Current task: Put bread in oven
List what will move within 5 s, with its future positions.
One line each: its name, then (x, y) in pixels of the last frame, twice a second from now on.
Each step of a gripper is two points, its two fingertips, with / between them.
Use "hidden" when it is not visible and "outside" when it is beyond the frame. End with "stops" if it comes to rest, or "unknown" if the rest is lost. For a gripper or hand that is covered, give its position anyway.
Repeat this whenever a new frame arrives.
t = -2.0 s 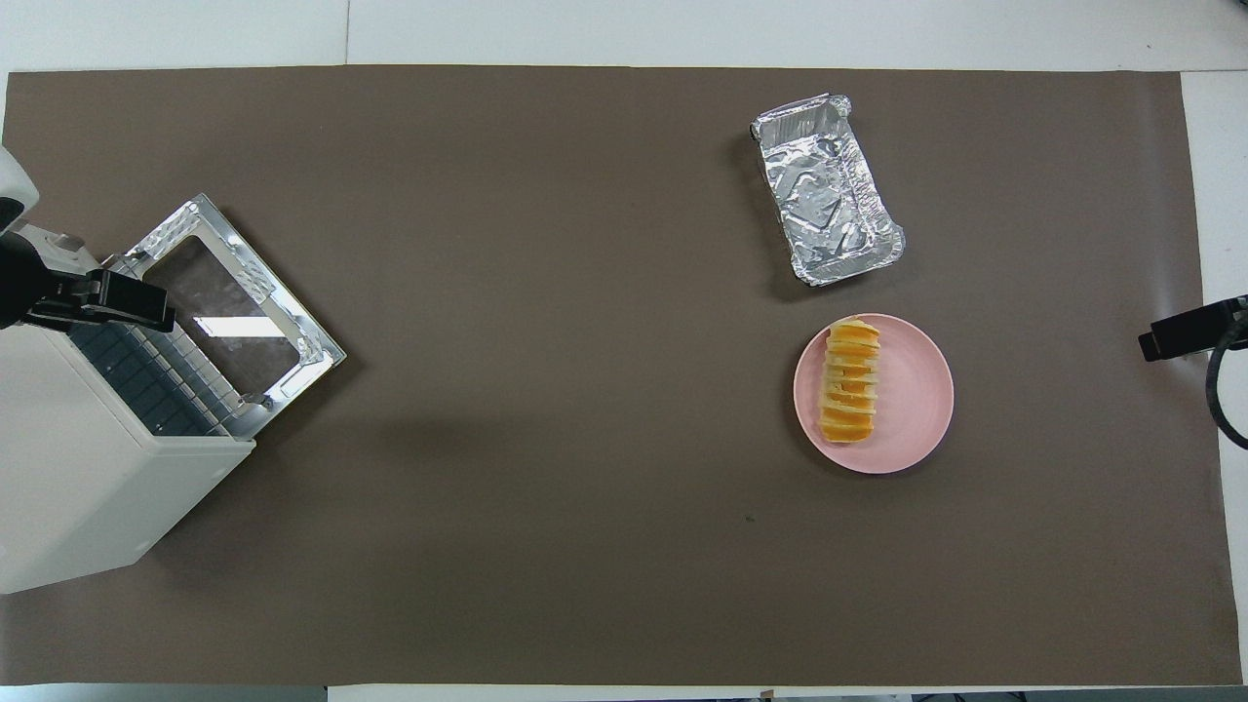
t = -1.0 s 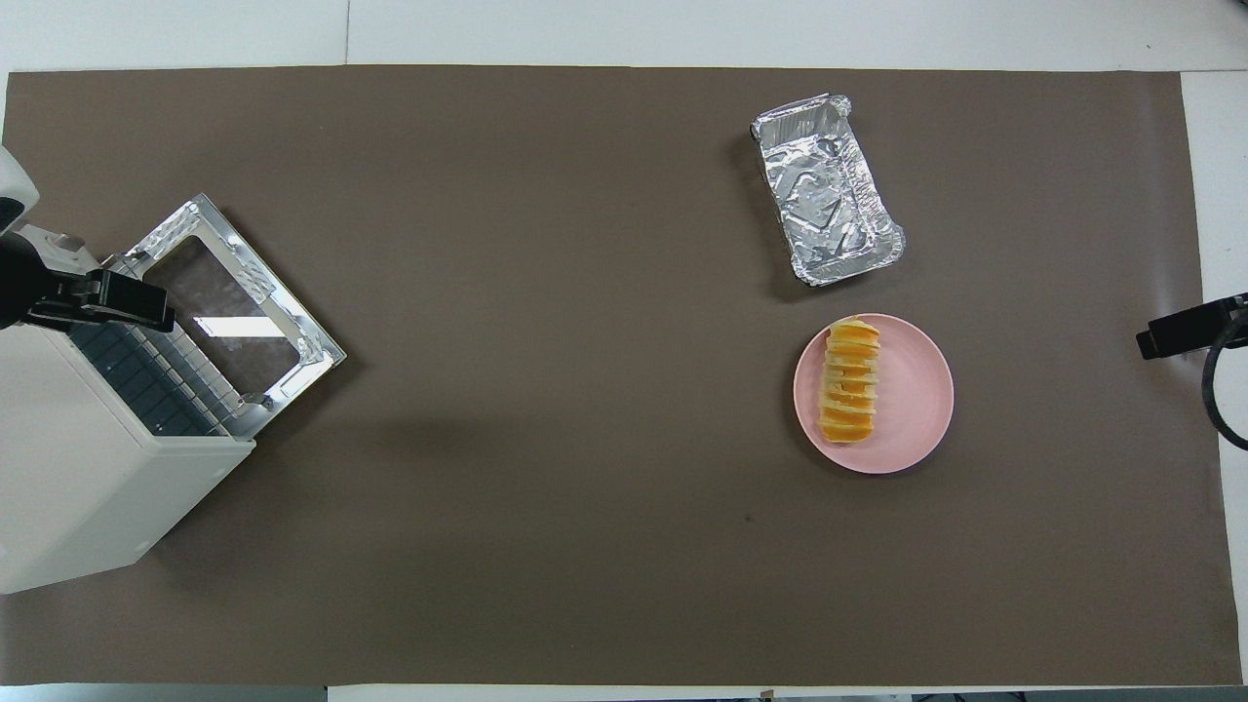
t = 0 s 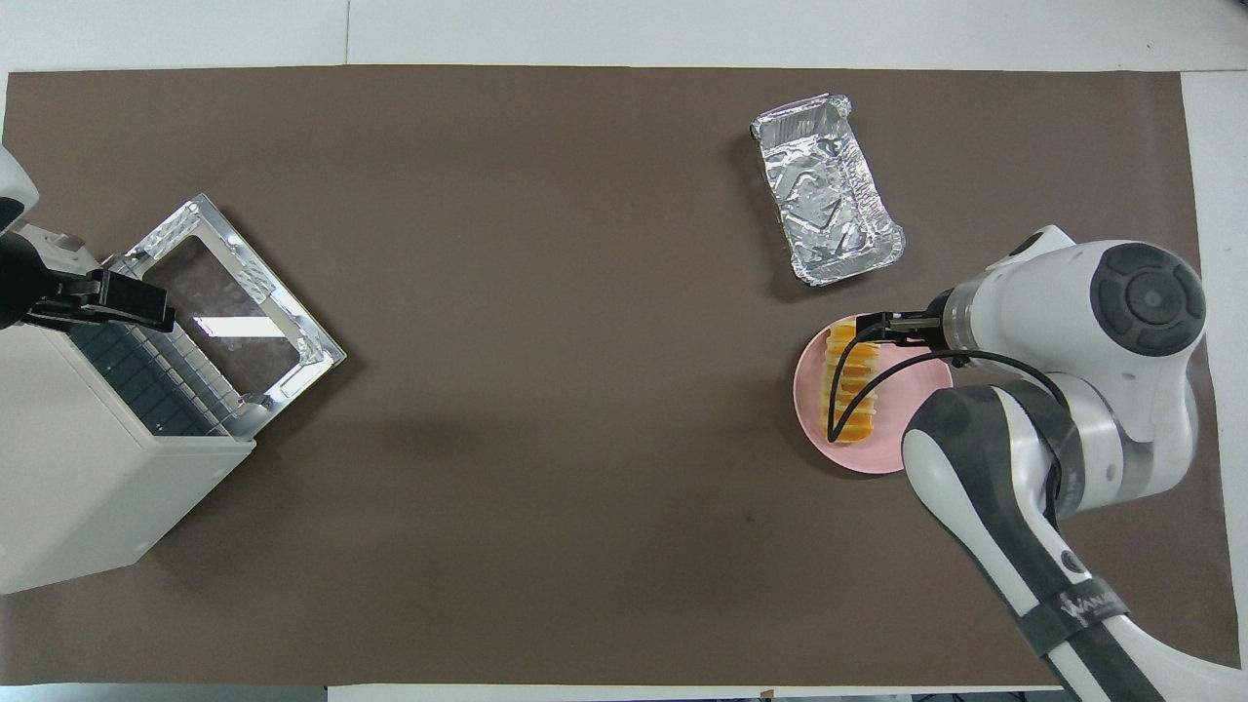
sliced golden bread loaf: (850, 382) (850, 382) (850, 382) (850, 381) (849, 373) (877, 320) (905, 267) (896, 212) (865, 184) (837, 187) (815, 203)
robot's right gripper: (932, 331)/(858, 327) (912, 335)/(842, 331) (889, 349)/(821, 352) (887, 345)/(828, 350) (862, 341)/(848, 342) (877, 315)/(869, 316) (917, 233)/(908, 233) (905, 177)/(896, 179) (864, 145)/(856, 148) (834, 151)/(827, 154) (811, 170)/(791, 179)

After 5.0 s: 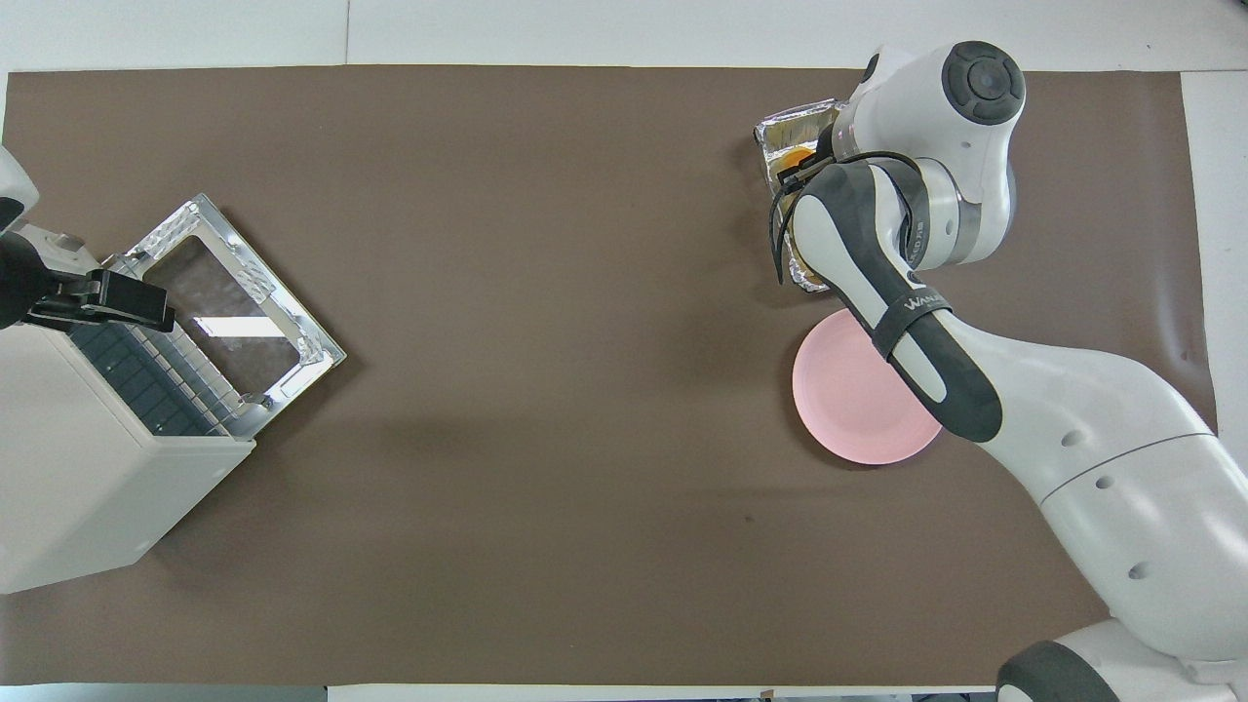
sliced golden bread loaf: (813, 205) (815, 209) (815, 209) (815, 209) (815, 209) (818, 210) (807, 215) (748, 225) (654, 238) (586, 274) (542, 321)
aluminium foil tray: (827, 195) (829, 199) (829, 199) (829, 199) (829, 199) (830, 200) (815, 202) (753, 210) (657, 224) (587, 263) (542, 312)
robot's right gripper: (813, 169)/(789, 180) (879, 153)/(817, 179) (924, 138)/(858, 161) (919, 153)/(860, 174) (904, 169)/(851, 192) (875, 186)/(866, 191) (853, 190)/(852, 190) (816, 187)/(814, 188) (714, 219)/(713, 219) (636, 282)/(634, 282) (591, 325)/(589, 325)

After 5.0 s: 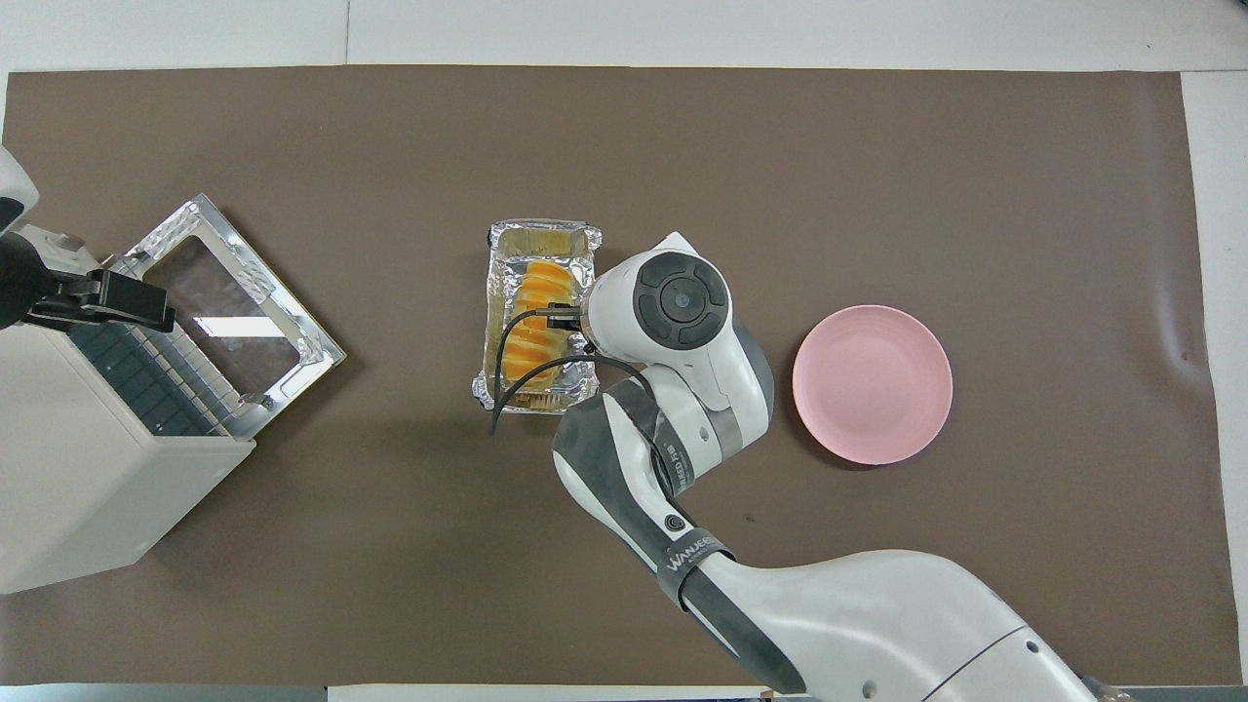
sliced golden bread loaf: (538, 326) (544, 337) (546, 337) (546, 337) (546, 337) (546, 337) (546, 337) (546, 337) (544, 337) (516, 330) (417, 300)
aluminium foil tray: (538, 316) (544, 331) (544, 331) (544, 331) (544, 331) (544, 331) (544, 331) (544, 331) (544, 331) (518, 326) (415, 295)
robot's left gripper: (159, 320)/(61, 321) (164, 320)/(66, 320) (203, 319)/(104, 320) (363, 313)/(268, 317) (543, 325)/(462, 332) (621, 341)/(551, 342) (616, 341)/(561, 341) (610, 339)/(563, 339) (596, 342)/(578, 342) (580, 339)/(578, 339) (464, 280)/(463, 281)
robot's right gripper: (591, 325)/(590, 325) (602, 333)/(584, 332) (661, 323)/(593, 310) (793, 286)/(717, 269) (993, 247)/(916, 250) (1134, 254)/(1050, 273) (1216, 320)/(1124, 343) outside/(1178, 362) outside/(1204, 352) stops

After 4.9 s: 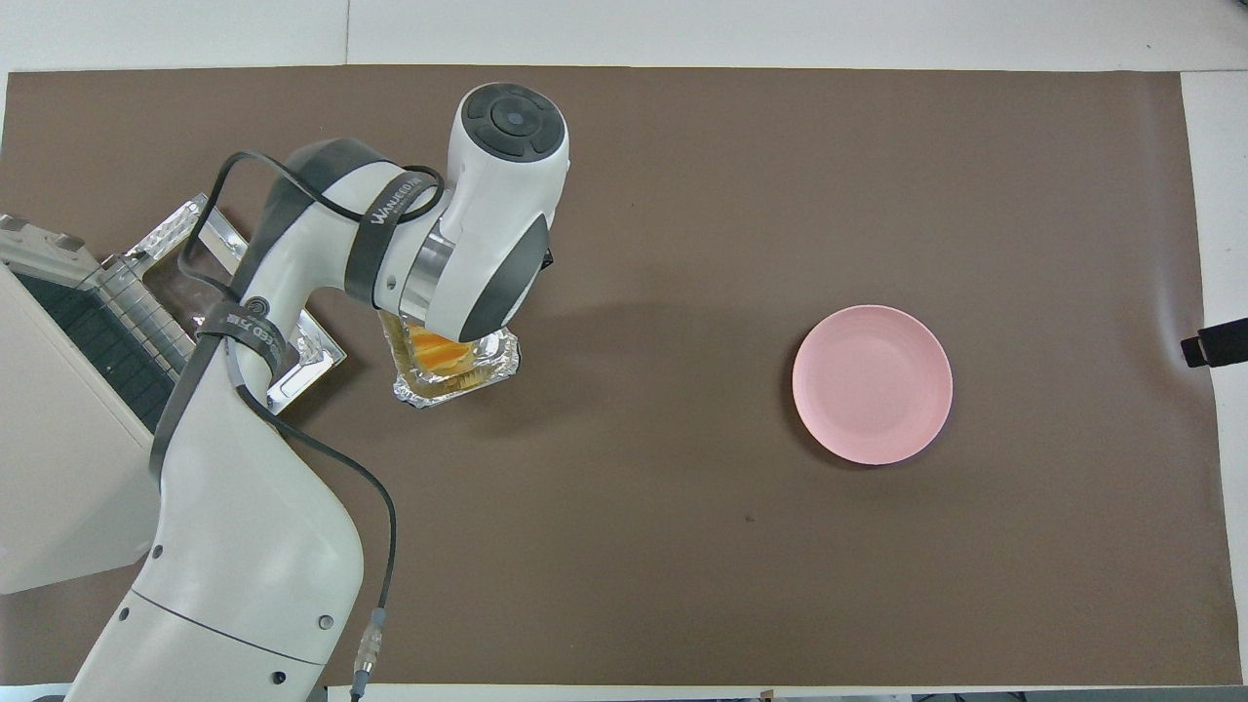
sliced golden bread loaf: (431, 300) (358, 298) (229, 301) (185, 319) (151, 344) (153, 353) (137, 366) stops
aluminium foil tray: (431, 296) (352, 289) (221, 289) (177, 307) (143, 332) (145, 338) (129, 342) (122, 345) stops
robot's left gripper: (489, 293)/(487, 293) (331, 243)/(330, 244) (262, 263)/(261, 264) (219, 286)/(218, 287) (197, 304)/(195, 305) (191, 315)/(190, 316) (180, 319)/(179, 320) (173, 328)/(171, 328) (171, 334)/(162, 338) (191, 320)/(133, 347) (205, 307)/(126, 345)

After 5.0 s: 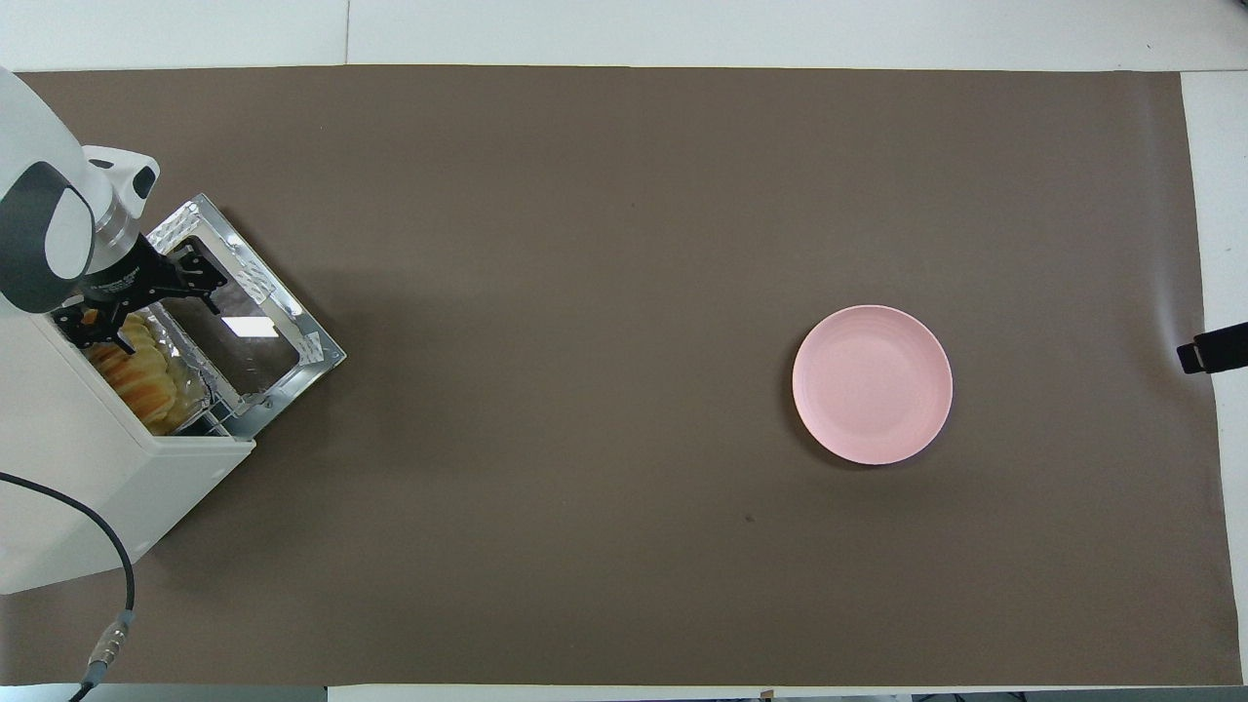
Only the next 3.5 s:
robot's left gripper: (206, 308)/(126, 345) (193, 287)/(111, 326) (164, 239)/(73, 276) (38, 245)/outside outside (28, 275)/outside (80, 277)/outside (118, 292)/(15, 302)

